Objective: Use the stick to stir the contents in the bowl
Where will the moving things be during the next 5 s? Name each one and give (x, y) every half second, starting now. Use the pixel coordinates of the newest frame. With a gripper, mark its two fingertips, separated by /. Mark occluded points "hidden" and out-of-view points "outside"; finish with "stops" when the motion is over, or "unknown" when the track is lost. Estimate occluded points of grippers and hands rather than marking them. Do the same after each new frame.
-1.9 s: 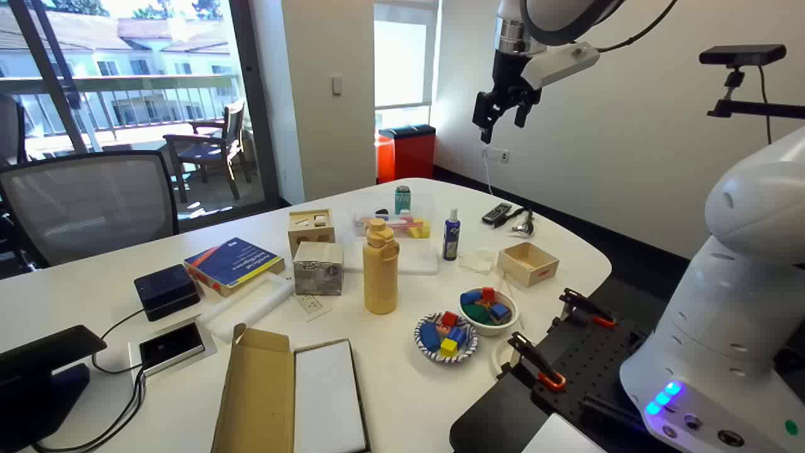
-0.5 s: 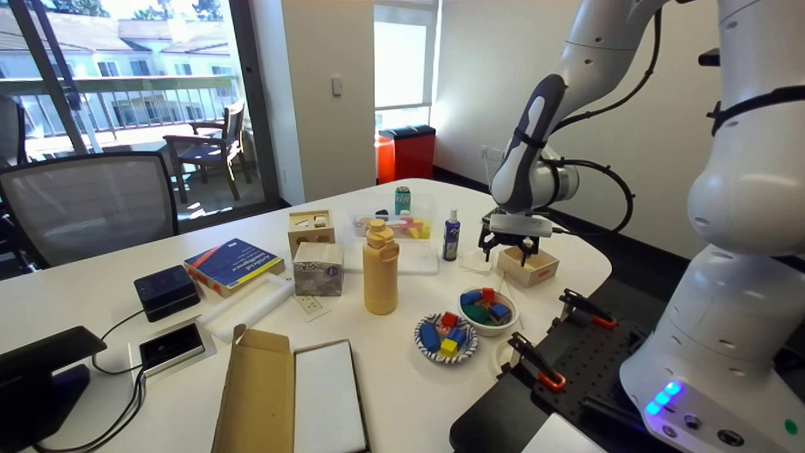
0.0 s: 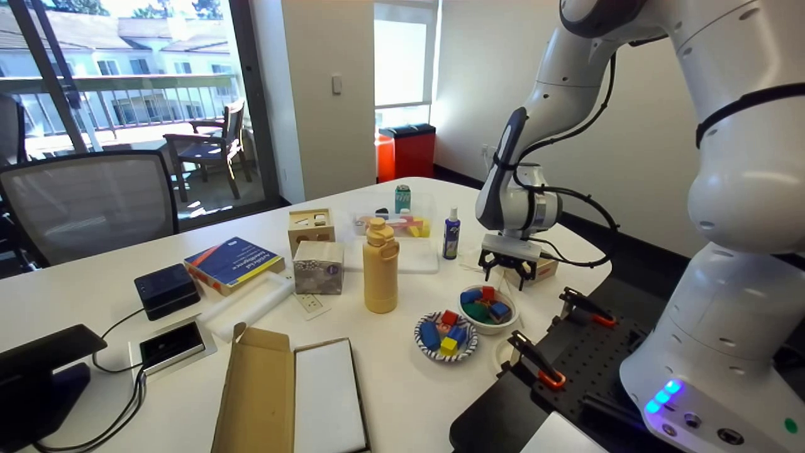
gripper: (520, 289)/(489, 281) (525, 286)/(496, 277) (518, 286)/(490, 277) (520, 287)/(495, 278) (513, 282)/(503, 279) (510, 277)/(509, 276) (505, 261)/(504, 261) (513, 264)/(511, 264) (513, 267)/(512, 267) (522, 257)/(520, 256) (520, 257)/(518, 257)

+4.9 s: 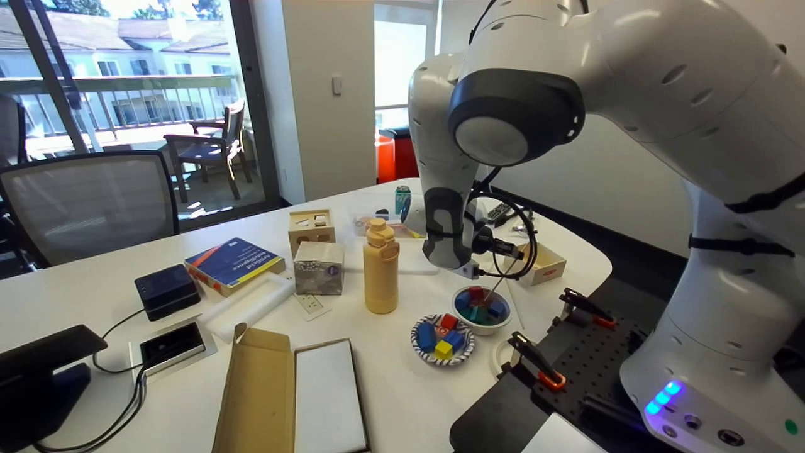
thin wooden stick: (501, 281) (496, 280) (491, 279) (487, 278) (488, 282) (488, 284) (483, 276) (486, 279) (485, 282) (475, 276) (472, 274)
white bowl with colored blocks: (483, 310) (478, 310) (474, 311) (469, 312) (467, 313) (465, 313) (460, 310) (460, 310) (458, 309) (448, 301) (443, 297)
gripper: (521, 256)/(519, 256) (515, 261)/(514, 261) (504, 263)/(503, 263) (499, 256)/(498, 256) (511, 259)/(509, 259) (502, 263)/(500, 263) (498, 253)/(497, 252) (506, 250)/(505, 250) (499, 259)/(498, 259) (481, 263)/(480, 263) (483, 257)/(482, 257)

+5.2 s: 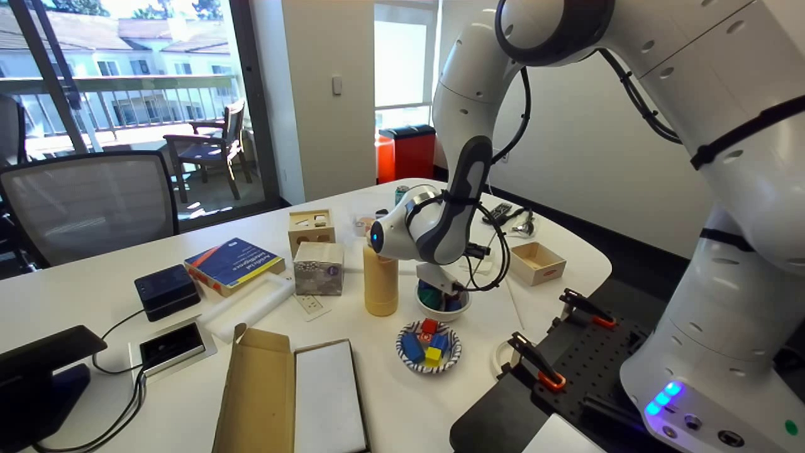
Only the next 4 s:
thin wooden stick: (473, 274) (481, 271) (477, 272) (467, 276) (458, 279) (459, 277) (462, 267) (475, 262) (492, 262)
gripper: (487, 253)/(485, 252) (498, 243)/(497, 242) (491, 244)/(490, 244) (480, 248)/(479, 248) (468, 260)/(467, 260) (468, 263)/(467, 262) (475, 254)/(473, 253) (488, 240)/(487, 240) (509, 263)/(507, 262)

